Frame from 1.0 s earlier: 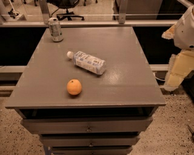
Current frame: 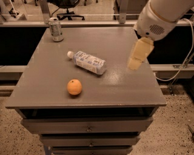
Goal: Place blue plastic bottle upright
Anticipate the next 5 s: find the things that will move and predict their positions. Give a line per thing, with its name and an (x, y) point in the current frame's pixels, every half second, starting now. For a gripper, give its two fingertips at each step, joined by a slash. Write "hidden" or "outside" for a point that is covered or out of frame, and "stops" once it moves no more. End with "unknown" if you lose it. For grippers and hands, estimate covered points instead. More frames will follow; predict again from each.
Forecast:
clear plastic bottle with blue label: (88, 63) (88, 63) (88, 63) (88, 63) (88, 63) (88, 63) (88, 63) (88, 63) (88, 63) (87, 59) (89, 50)
robot gripper: (131, 70)/(134, 28) (105, 66)/(118, 32) (99, 65)/(113, 33) (86, 65)/(102, 35) (69, 66)/(87, 38) (60, 68)/(79, 41) (61, 70)/(80, 44) (65, 70)/(82, 48) (72, 69)/(84, 53) (74, 62)/(83, 50) (76, 51)/(83, 41)

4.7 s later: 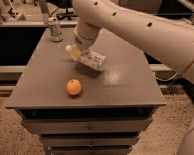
clear plastic bottle with blue label: (87, 58) (89, 47) (91, 35) (100, 31) (106, 34) (110, 39) (111, 44) (111, 46) (112, 48) (113, 48) (115, 47)
robot gripper: (75, 60)/(83, 49) (76, 46)/(84, 36) (78, 33)/(85, 23) (89, 28)/(94, 19) (98, 33)/(102, 23) (104, 40)/(107, 28) (105, 45)/(110, 33) (106, 45)/(111, 35) (107, 46)/(112, 37) (109, 48)/(114, 37) (111, 53)/(118, 35)

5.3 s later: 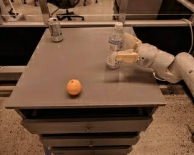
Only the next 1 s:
robot gripper: (112, 56)/(121, 34) (122, 55)/(133, 30) (132, 54)/(146, 26)

